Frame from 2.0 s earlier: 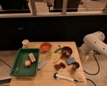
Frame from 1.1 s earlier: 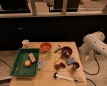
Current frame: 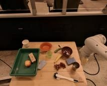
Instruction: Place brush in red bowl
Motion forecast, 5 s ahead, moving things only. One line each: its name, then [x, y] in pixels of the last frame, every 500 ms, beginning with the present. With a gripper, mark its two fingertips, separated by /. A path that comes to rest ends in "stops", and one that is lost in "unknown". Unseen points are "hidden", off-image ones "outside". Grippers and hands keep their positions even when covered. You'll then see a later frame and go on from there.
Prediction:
robot's right gripper: [82, 65]/[80, 52] [82, 66]/[80, 53] [82, 68]/[80, 55] [82, 71]/[79, 57] [81, 75]/[78, 61] [80, 77]/[77, 63] [79, 80]/[75, 66] [78, 82]/[74, 68] [76, 83]/[73, 69] [75, 84]/[72, 70] [74, 84]/[71, 71]

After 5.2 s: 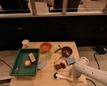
robot's right gripper: [74, 84]/[72, 71] [74, 84]/[71, 71] [74, 85]/[71, 72] [74, 85]/[71, 72] [74, 85]/[71, 73] outside/[71, 73] outside/[71, 73] outside/[71, 73] [73, 85]/[70, 73] outside/[68, 73] [69, 83]/[67, 77]

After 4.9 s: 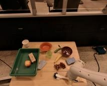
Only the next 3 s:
white dish brush with black bristles: [65, 78] [65, 79] [65, 80] [65, 79] [66, 78] [66, 77] [66, 76]
robot's right gripper: [69, 84]/[67, 76] [68, 81]/[68, 80] [68, 81]/[68, 80] [69, 79]/[69, 78] [70, 76]/[69, 75] [69, 77]/[68, 76] [68, 76]/[67, 75]

